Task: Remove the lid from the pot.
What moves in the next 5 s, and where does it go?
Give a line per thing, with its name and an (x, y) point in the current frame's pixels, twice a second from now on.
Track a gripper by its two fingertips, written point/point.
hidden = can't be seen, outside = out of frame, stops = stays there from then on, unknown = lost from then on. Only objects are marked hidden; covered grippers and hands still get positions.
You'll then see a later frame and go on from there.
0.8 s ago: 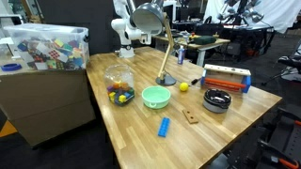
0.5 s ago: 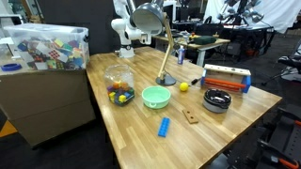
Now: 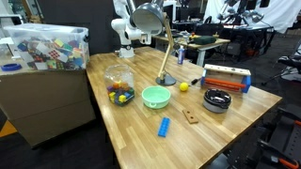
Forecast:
gripper: (262, 7)/(250, 9) (254, 19)/(243, 22) (253, 19)/(241, 22) (247, 38)/(235, 42) (246, 44)/(234, 48) (240, 46)/(228, 50) (231, 65)/(218, 68) (230, 68)/(217, 70) (229, 74)/(216, 77) (227, 86)/(213, 90) (225, 91)/(212, 95)

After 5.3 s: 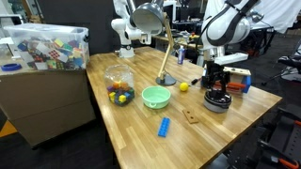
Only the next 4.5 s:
black pot lid: (218, 97) (218, 97) (215, 92) (211, 85) (210, 89) (218, 97) (228, 108) (229, 122) (220, 126) (216, 126)
gripper: (223, 92)/(212, 95) (222, 92)/(217, 94) (221, 91)/(216, 92) (216, 81)/(211, 82) (214, 84)/(210, 86) (221, 91)/(219, 93) (230, 101)/(228, 104) (232, 116)/(230, 119) (222, 119)/(220, 123) (218, 118)/(214, 122)

